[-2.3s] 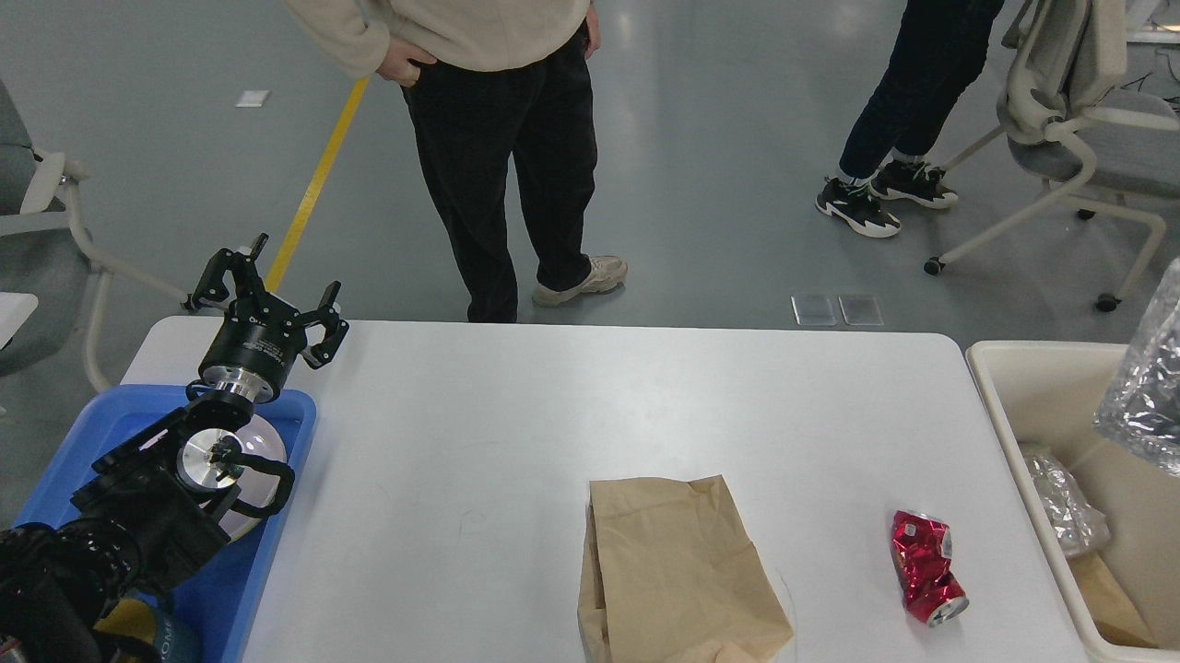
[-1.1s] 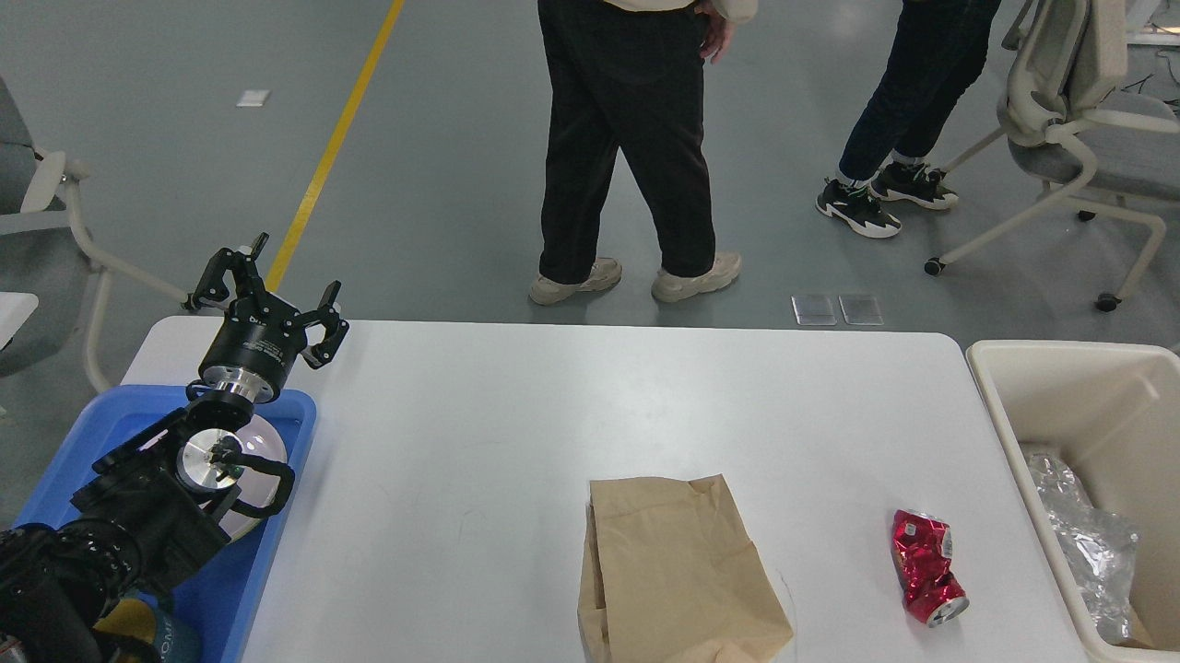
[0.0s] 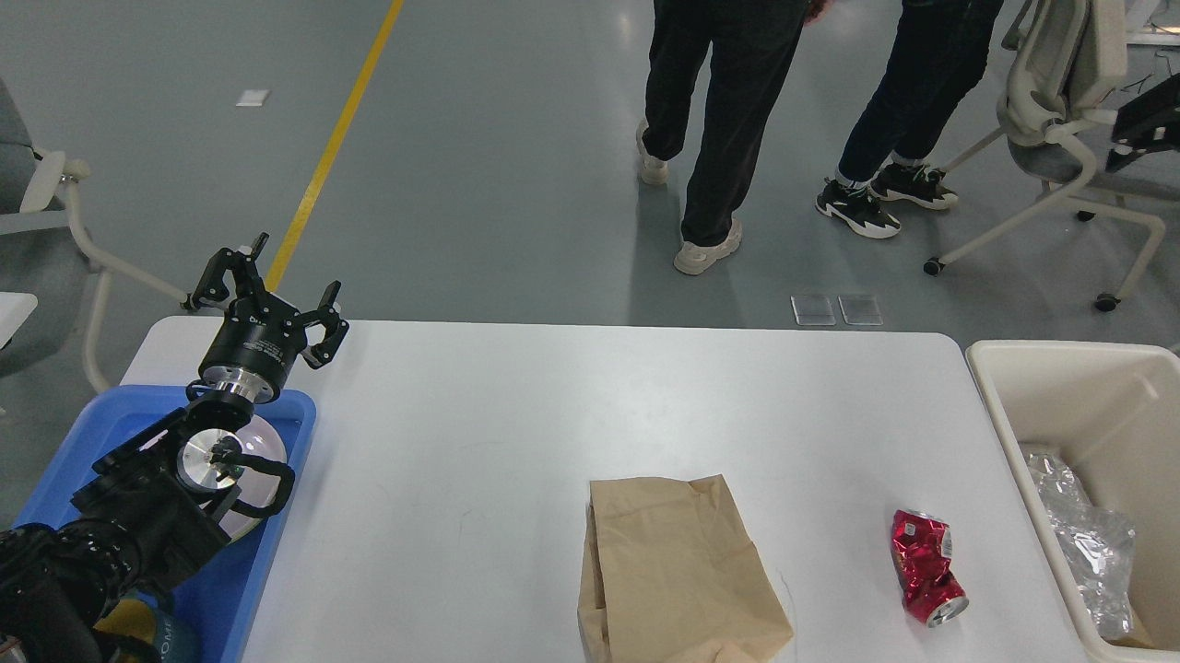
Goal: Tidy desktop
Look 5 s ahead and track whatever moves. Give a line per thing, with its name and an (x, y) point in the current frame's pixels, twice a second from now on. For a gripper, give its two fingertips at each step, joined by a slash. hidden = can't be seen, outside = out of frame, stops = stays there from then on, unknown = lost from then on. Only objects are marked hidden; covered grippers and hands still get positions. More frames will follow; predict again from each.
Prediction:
crushed red can: (927, 567) (927, 567) (927, 567) (927, 567) (935, 571) (954, 573) (1002, 514) (1103, 242) (1169, 225) hidden (1105, 434)
robot's right gripper: (1084, 167)/outside (880, 316)/(972, 310) (891, 477)/(974, 485) (874, 536)/(949, 554) (912, 525)/(967, 538) (939, 550)/(944, 551) (1000, 530)/(1000, 530) (1104, 212)/(1104, 212) outside outside (1121, 415)/(1121, 415)

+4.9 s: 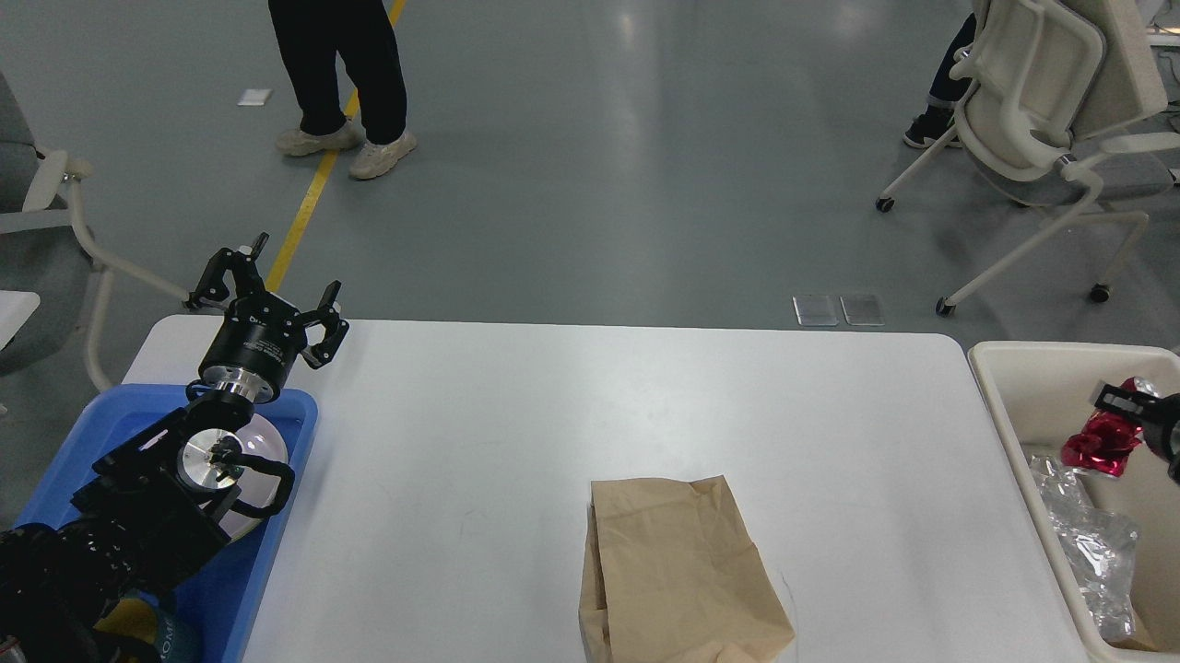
crushed red can: (1108, 431) (1093, 450) (1089, 484) (1075, 535) stops
brown paper bag: (677, 578) (677, 578) (677, 578) (677, 578) (677, 578) (677, 578) (677, 578) (677, 578) (693, 560) (726, 527) (814, 399)
robot's right gripper: (1134, 406)/(1134, 406) (1100, 408)/(1153, 430) (1129, 390)/outside (1149, 332)/outside (1002, 259)/(1090, 294) (779, 343)/(865, 338) (687, 472)/(764, 463) (728, 507)/(800, 510) (743, 512)/(790, 519) (778, 471)/(778, 471) (848, 340)/(848, 340)

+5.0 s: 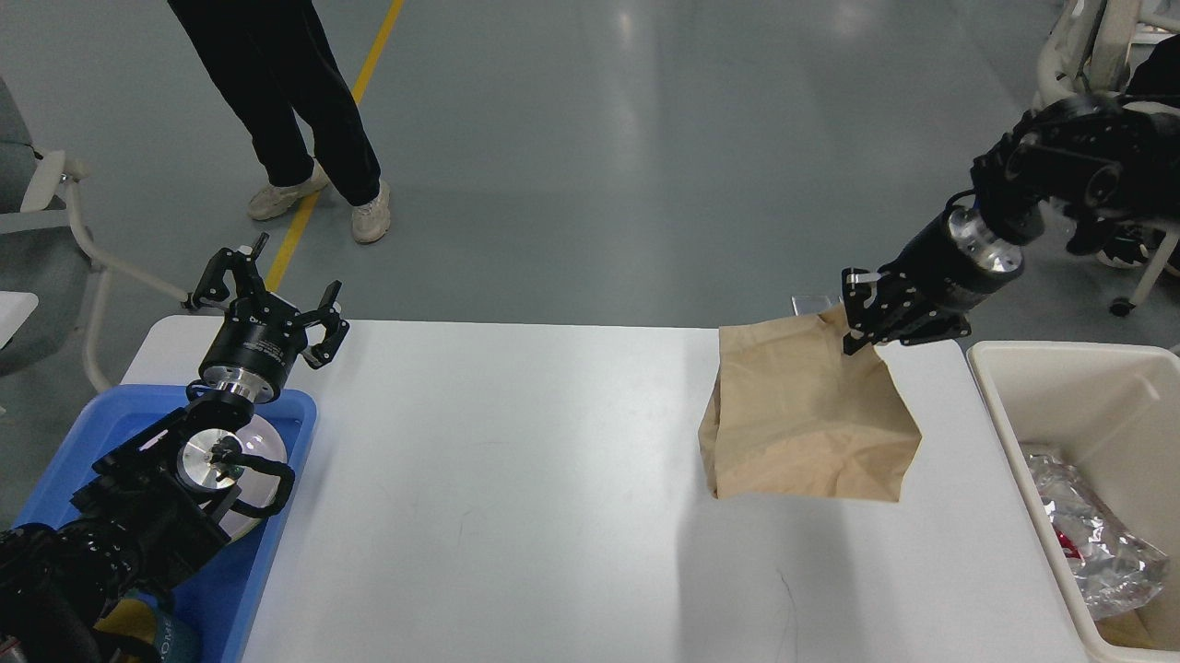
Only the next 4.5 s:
brown paper bag: (806, 409) (987, 204) (1099, 251) (1178, 356) (1161, 483) (1115, 549) stops
robot's right gripper: (843, 350)/(843, 350) (1048, 137)/(1048, 137) outside outside outside outside (1036, 335)/(1108, 388) (759, 106)/(806, 163) (705, 78)/(726, 147) (792, 106)/(788, 178)

